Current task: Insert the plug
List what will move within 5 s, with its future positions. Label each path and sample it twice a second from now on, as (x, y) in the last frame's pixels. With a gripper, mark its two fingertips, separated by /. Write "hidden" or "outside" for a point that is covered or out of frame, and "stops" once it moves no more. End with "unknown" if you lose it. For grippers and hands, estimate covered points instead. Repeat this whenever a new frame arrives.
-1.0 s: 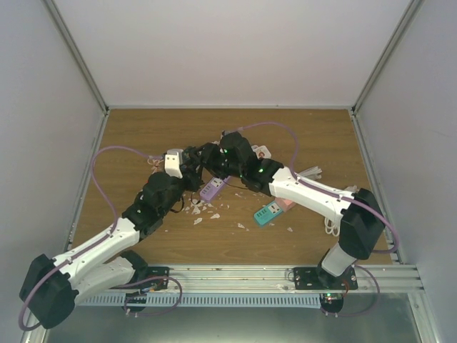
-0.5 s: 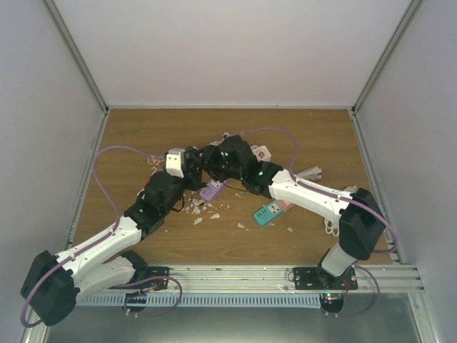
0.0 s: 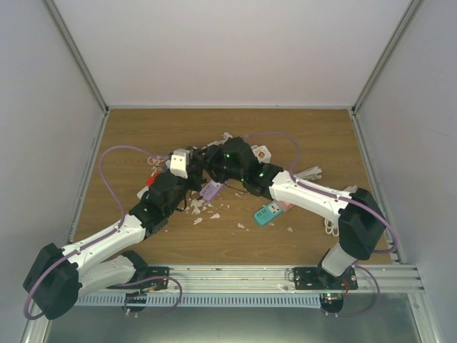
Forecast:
black plug adapter: (200, 158) (207, 161) (212, 164) (212, 166) (212, 168) (211, 170) (209, 175) (214, 187) (218, 183) stops
robot's left gripper: (195, 159)/(203, 160) (201, 163)/(208, 165) (211, 166)/(215, 168) (214, 167)/(217, 169) (211, 162)/(217, 163) (215, 168)/(218, 169) (206, 172)/(211, 174) (215, 185)/(220, 189) (218, 175)/(224, 178) stops
robot's right gripper: (194, 154)/(202, 166) (213, 146)/(228, 157) (228, 179)/(243, 161) (211, 177)/(221, 162) (212, 171)/(218, 161) (213, 182)/(221, 165) (235, 180)/(255, 164) (251, 174)/(274, 169) (256, 173)/(279, 170) stops

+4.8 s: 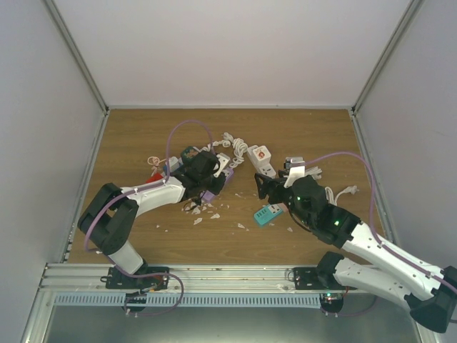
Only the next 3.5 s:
black plug adapter: (218, 183) (219, 181) (221, 178) (225, 177) stops
robot's left gripper: (218, 176)/(223, 179) (220, 176)/(225, 180) (220, 175)/(225, 178) (223, 175)/(229, 178) (215, 175)/(237, 183) (196, 152)/(223, 159) (130, 160)/(158, 165) (99, 175)/(131, 177)
robot's right gripper: (256, 174)/(279, 172) (256, 175)/(279, 172) (257, 175)/(279, 173) (257, 175)/(280, 173) (259, 172)/(282, 171) (265, 169)/(291, 169) (304, 161)/(334, 164) (339, 165)/(368, 174)

